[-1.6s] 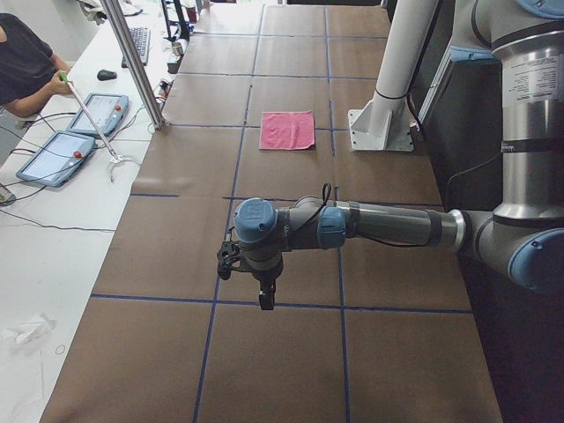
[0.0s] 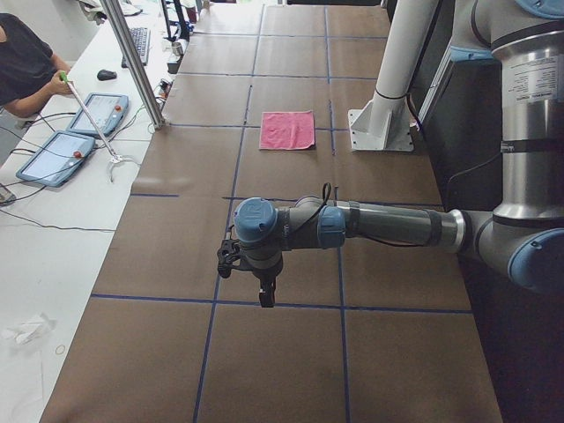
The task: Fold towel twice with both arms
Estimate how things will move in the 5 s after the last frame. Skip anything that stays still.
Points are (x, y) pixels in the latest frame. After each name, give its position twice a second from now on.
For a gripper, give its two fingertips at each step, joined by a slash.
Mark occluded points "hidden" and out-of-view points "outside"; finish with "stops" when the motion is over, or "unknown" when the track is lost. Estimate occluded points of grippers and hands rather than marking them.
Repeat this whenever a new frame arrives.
robot's left gripper: (271, 301)/(274, 269) (274, 295)/(277, 263) (277, 285)/(276, 253) (270, 261)/(275, 233) (275, 225)/(281, 201) (285, 186)/(288, 166) (301, 163)/(298, 146) (311, 152)/(305, 136) stops
robot's right gripper: (291, 5)/outside (290, 7)/(290, 0) (288, 17)/(288, 10) (287, 32)/(287, 26) (290, 56)/(292, 50) (303, 86)/(307, 79) (312, 104)/(318, 95) (307, 110)/(315, 102) (306, 113)/(314, 105) (307, 114)/(314, 107) (310, 115)/(316, 109)

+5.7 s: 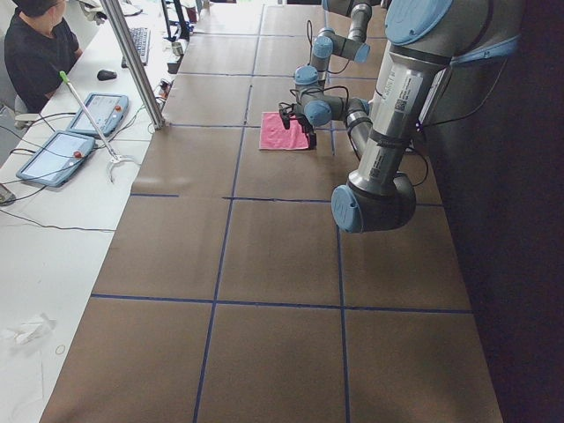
robot's left gripper: (311, 149)/(305, 133) (311, 148)/(305, 133) (312, 148)/(306, 135) (312, 148)/(308, 141) (313, 148)/(310, 143) (312, 146)/(312, 145) (312, 141)/(312, 141) (313, 136)/(313, 136) (311, 133)/(311, 133) (297, 131)/(297, 131) (280, 133)/(280, 133)
robot's right gripper: (310, 113)/(314, 110) (310, 113)/(313, 111) (312, 112)/(312, 112) (311, 110)/(311, 110) (311, 110)/(311, 110) (311, 110)/(311, 110) (313, 106)/(313, 106) (317, 100)/(317, 100) (315, 98)/(315, 98) (295, 92)/(295, 92) (279, 96)/(279, 96)

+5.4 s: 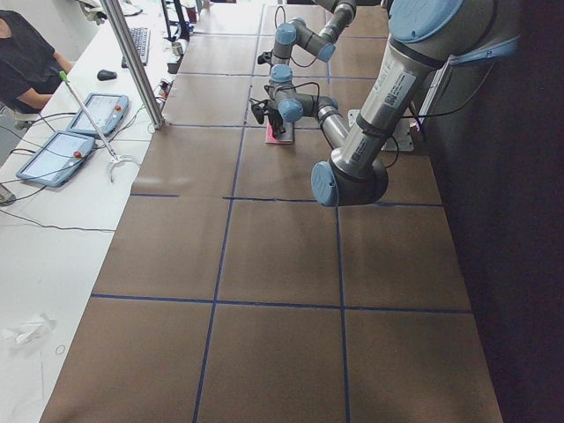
robot's left gripper: (275, 136)/(275, 136) (267, 140)/(266, 138) (265, 141)/(258, 128) (277, 138)/(268, 125) (289, 144)/(279, 133) (292, 147)/(283, 137) (290, 147)/(284, 140) (285, 141)/(285, 141) (281, 135)/(281, 135) (277, 112)/(277, 112) (281, 103)/(281, 103)
robot's right gripper: (274, 100)/(274, 100) (271, 103)/(271, 103) (265, 101)/(272, 98) (263, 90)/(276, 85) (265, 83)/(278, 78) (265, 83)/(278, 78) (265, 83)/(278, 77) (265, 83)/(278, 77) (264, 80)/(277, 75) (264, 63)/(276, 58) (264, 58)/(276, 53)

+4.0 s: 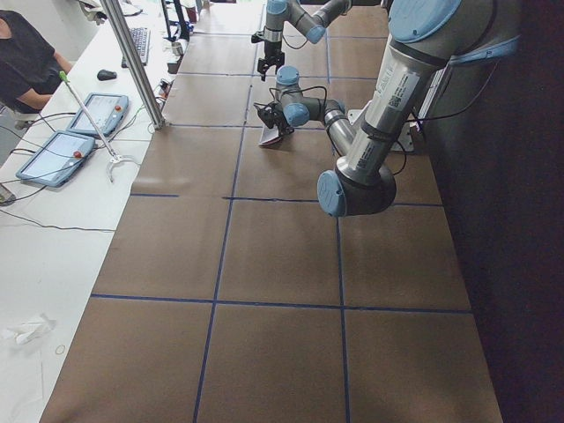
robot's left gripper: (281, 135)/(281, 135) (277, 113)/(277, 113) (281, 103)/(281, 103) (282, 100)/(282, 100) (286, 100)/(281, 91) (287, 104)/(281, 88) (274, 134)/(273, 116) (256, 186)/(264, 166) (251, 264)/(264, 238) (262, 306)/(271, 276) (261, 300)/(266, 268)
robot's right gripper: (264, 81)/(277, 75) (264, 63)/(276, 58) (264, 58)/(276, 53) (265, 58)/(276, 53) (264, 57)/(275, 52) (260, 49)/(271, 44) (262, 38)/(269, 32) (272, 24)/(275, 18) (281, 18)/(282, 12) (285, 14)/(285, 7) (287, 12)/(286, 5)

